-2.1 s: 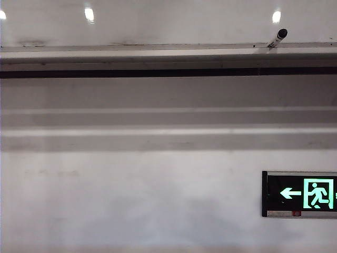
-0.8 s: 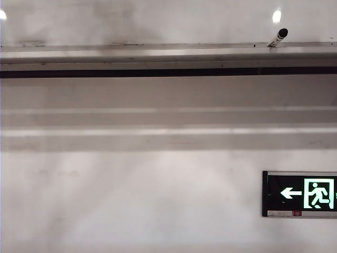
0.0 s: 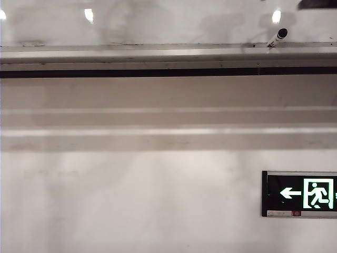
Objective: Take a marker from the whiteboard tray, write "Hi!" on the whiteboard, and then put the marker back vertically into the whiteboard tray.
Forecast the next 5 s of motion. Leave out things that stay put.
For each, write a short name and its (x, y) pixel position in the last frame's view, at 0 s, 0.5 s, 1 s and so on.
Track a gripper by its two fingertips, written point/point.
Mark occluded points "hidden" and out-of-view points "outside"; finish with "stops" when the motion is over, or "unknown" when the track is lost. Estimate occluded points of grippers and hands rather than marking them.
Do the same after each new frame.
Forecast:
robot's right gripper: (256, 4)/(288, 15) (250, 34)/(281, 41) (264, 47)/(271, 48) (274, 39)/(280, 40) outside outside outside outside outside outside outside

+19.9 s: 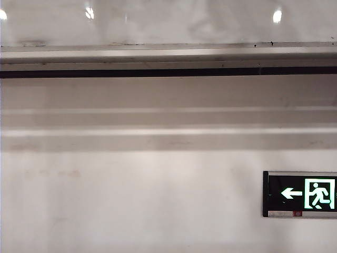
black and white marker: hidden hidden (276, 4) (280, 11) (280, 33) (288, 36) (277, 40) (273, 40) (269, 39) stops
robot's right gripper: outside outside outside (274, 20)/(281, 20) (264, 41)/(271, 42) (269, 44)/(275, 45) (261, 46)/(267, 47) (257, 45)/(270, 47) (253, 39)/(268, 42) (254, 6)/(269, 10) outside

